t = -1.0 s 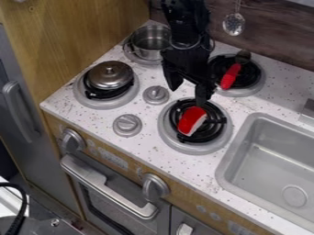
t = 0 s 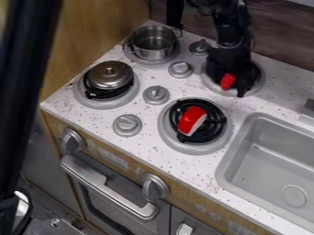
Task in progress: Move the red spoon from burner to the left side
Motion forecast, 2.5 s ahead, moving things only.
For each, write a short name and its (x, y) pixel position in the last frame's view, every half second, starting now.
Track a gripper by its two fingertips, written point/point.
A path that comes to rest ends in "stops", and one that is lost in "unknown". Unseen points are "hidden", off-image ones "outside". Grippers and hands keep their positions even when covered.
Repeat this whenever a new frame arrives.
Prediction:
red-handled spoon: (235, 70) (235, 70) (235, 70) (231, 69) (222, 63) (185, 66)
black robot gripper: (214, 84)/(240, 97) (216, 84)/(242, 94) (218, 84)/(240, 91) (220, 84)/(233, 88) (211, 78)/(225, 82) (175, 82)/(188, 88)

